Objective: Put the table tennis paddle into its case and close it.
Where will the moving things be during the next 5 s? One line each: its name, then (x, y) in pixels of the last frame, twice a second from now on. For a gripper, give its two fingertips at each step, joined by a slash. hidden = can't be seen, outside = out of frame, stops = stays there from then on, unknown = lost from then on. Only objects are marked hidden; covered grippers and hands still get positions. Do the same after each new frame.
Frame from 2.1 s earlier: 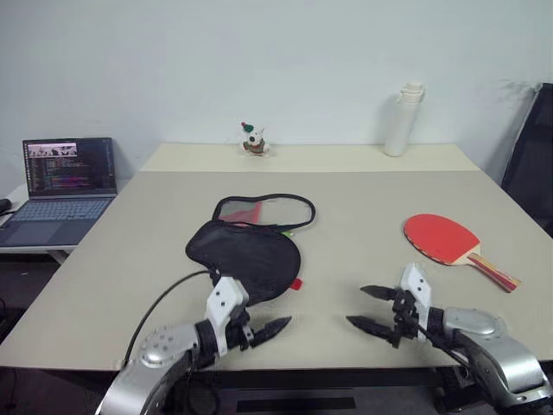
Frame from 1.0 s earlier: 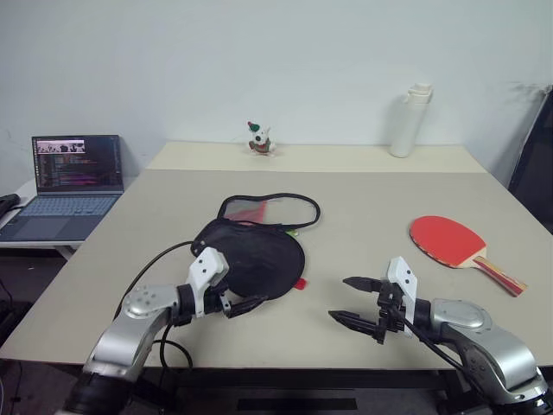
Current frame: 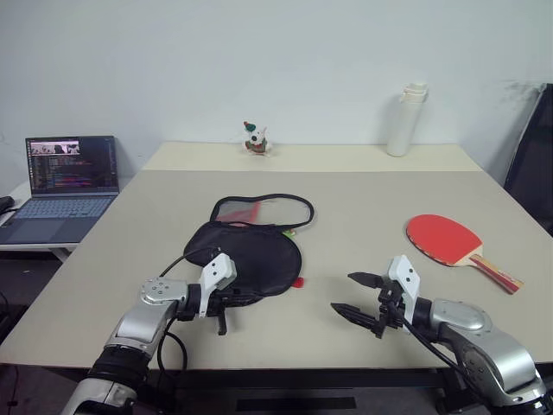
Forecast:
black and red paddle case: (250, 246) (264, 236) (278, 225) (277, 226) (278, 226) (272, 224) (285, 225) (303, 228) stops
left gripper: (264, 297)/(259, 294) (303, 272)/(296, 266) (327, 256)/(318, 246) (281, 277)/(268, 258) (252, 263)/(240, 245) (253, 260)/(241, 243) (255, 260)/(243, 242) (259, 262)/(246, 243) (264, 264)/(251, 245) (266, 268)/(253, 249) (261, 270)/(249, 250)
right gripper: (330, 304)/(347, 275) (345, 300)/(362, 272) (355, 295)/(373, 269) (337, 278)/(358, 261) (313, 264)/(334, 262) (298, 253)/(310, 251) (316, 247)/(323, 242) (347, 238)/(350, 231) (351, 222)/(356, 218) (368, 219)/(380, 220) (321, 256)/(339, 254)

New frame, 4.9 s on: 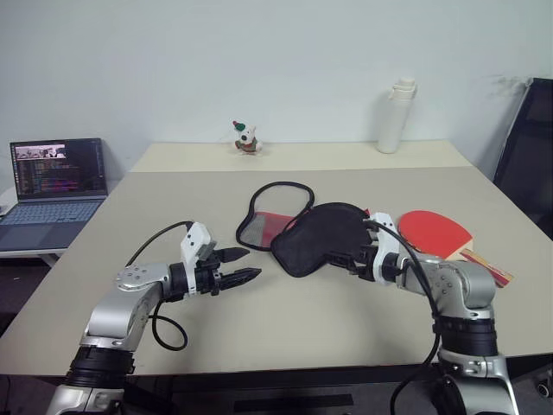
red table tennis paddle: (446, 242) (446, 242) (446, 242) (446, 242) (446, 242) (446, 242) (446, 242) (446, 242) (442, 240) (440, 238) (436, 235)
black and red paddle case: (305, 227) (305, 227) (304, 227) (313, 230) (322, 236) (326, 233) (325, 233) (325, 233) (321, 233) (318, 233) (315, 233)
left gripper: (262, 271)/(251, 251) (255, 265)/(245, 246) (257, 265)/(246, 246) (262, 266)/(250, 247) (265, 271)/(254, 250) (266, 273)/(254, 253) (271, 272)/(260, 252) (292, 270)/(284, 245) (313, 272)/(306, 245) (311, 272)/(304, 245) (307, 272)/(300, 245)
right gripper: (324, 255)/(342, 253) (306, 261)/(317, 258) (293, 257)/(299, 254) (332, 256)/(335, 251) (364, 261)/(367, 257) (374, 257)/(378, 252) (381, 253)/(394, 248) (434, 254)/(459, 239) (455, 261)/(483, 250) (453, 262)/(471, 254) (450, 259)/(458, 254)

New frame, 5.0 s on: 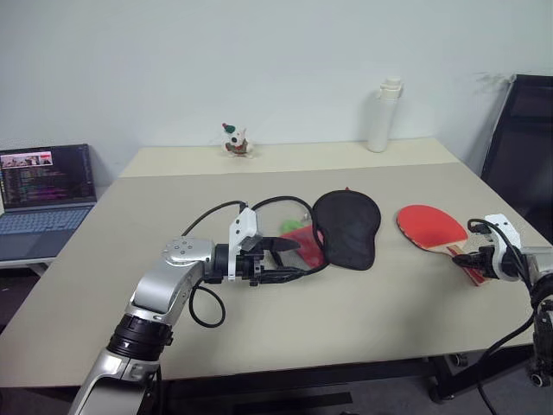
red table tennis paddle: (438, 236) (407, 227) (375, 217) (352, 213) (349, 214) (347, 220) (347, 220) (350, 221) stops
left gripper: (308, 272)/(301, 245) (302, 274)/(295, 248) (297, 277)/(289, 251) (293, 280)/(284, 255) (293, 280)/(283, 254) (293, 280)/(283, 255) (293, 280)/(283, 255) (292, 280)/(283, 255) (292, 281)/(282, 256) (280, 271)/(268, 249) (251, 256)/(243, 248)
right gripper: (452, 259)/(461, 254) (416, 251)/(426, 246) (380, 243)/(391, 238) (353, 238)/(365, 233) (349, 239)/(362, 234) (346, 249)/(360, 244) (348, 246)/(360, 243) (347, 246)/(360, 242) (349, 244)/(362, 240) (325, 252)/(346, 235) (339, 243)/(367, 226)

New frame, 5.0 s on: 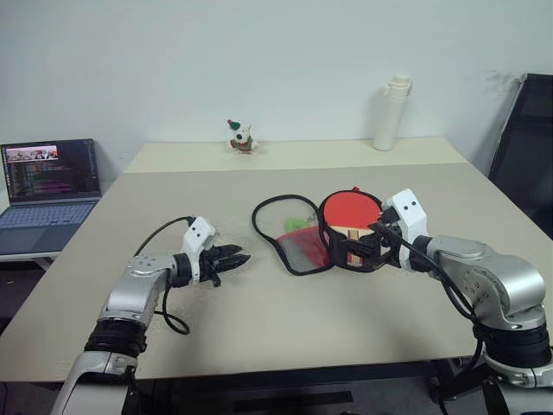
red table tennis paddle: (353, 220) (355, 220) (355, 220) (355, 220) (355, 220) (351, 220) (335, 225) (303, 249) (313, 265) (311, 271) (311, 279)
black and red paddle case: (321, 233) (321, 233) (342, 225) (354, 227) (355, 227) (351, 227) (335, 231) (304, 257) (314, 274) (313, 283) (313, 292)
green ring zipper pull: (297, 228) (297, 228) (302, 227) (301, 228) (303, 227) (299, 228) (286, 233) (253, 256) (251, 263) (249, 265) (247, 267)
left gripper: (251, 256)/(243, 248) (275, 241)/(270, 239) (314, 205)/(310, 202) (338, 199)/(334, 195) (294, 218)/(291, 215) (286, 222)/(283, 219) (277, 250)/(275, 247) (272, 293)/(271, 291) (274, 299)/(273, 296) stops
right gripper: (339, 243)/(367, 226) (352, 251)/(378, 230) (377, 248)/(404, 230) (396, 241)/(425, 227) (372, 232)/(398, 228) (356, 239)/(377, 236) (340, 247)/(345, 245) (310, 272)/(314, 269) (328, 287)/(333, 283) (324, 298)/(328, 295) (322, 308)/(327, 304)

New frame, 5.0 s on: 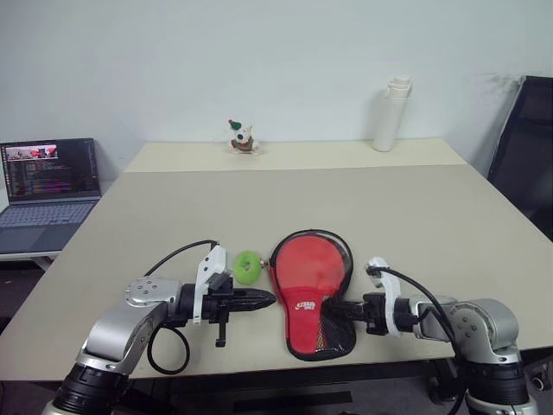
green ring zipper pull: (247, 267) (250, 267) (250, 267) (250, 267) (251, 267) (257, 255) (262, 243) (265, 236) (268, 221) hidden hidden
left gripper: (276, 300)/(276, 297) (278, 301)/(276, 298) (257, 271)/(254, 268) (250, 268)/(228, 251) (262, 272)/(242, 257) (264, 258)/(250, 246) (266, 243)/(257, 235) (266, 233)/(262, 229) (271, 220)/(267, 215) (300, 223)/(296, 219) (328, 227)/(326, 222)
right gripper: (322, 308)/(327, 304) (326, 314)/(330, 309) (340, 298)/(354, 287) (337, 279)/(350, 265) (312, 265)/(325, 242) (305, 273)/(319, 251) (298, 281)/(313, 261) (292, 287)/(308, 268) (291, 289)/(306, 270) (289, 300)/(304, 279) (287, 311)/(303, 288)

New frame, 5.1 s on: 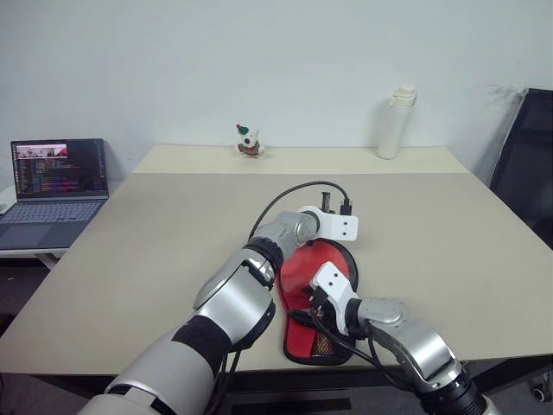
green ring zipper pull: hidden hidden hidden (358, 241) (353, 255) stops
left gripper: (334, 227)/(332, 223) (352, 226)/(350, 222) (358, 235)/(355, 229) (364, 243)/(359, 237) (344, 254)/(344, 239) (327, 259)/(330, 232) (328, 251)/(334, 222) (304, 241)/(289, 213) (318, 266)/(310, 232) (325, 277)/(316, 246) (325, 277)/(314, 246)
right gripper: (287, 313)/(302, 290) (287, 313)/(302, 290) (286, 312)/(300, 290) (284, 312)/(299, 290) (284, 311)/(298, 289) (286, 310)/(300, 289) (286, 310)/(300, 288) (302, 310)/(314, 290) (330, 264)/(346, 249) (331, 252)/(347, 238) (334, 259)/(348, 246)

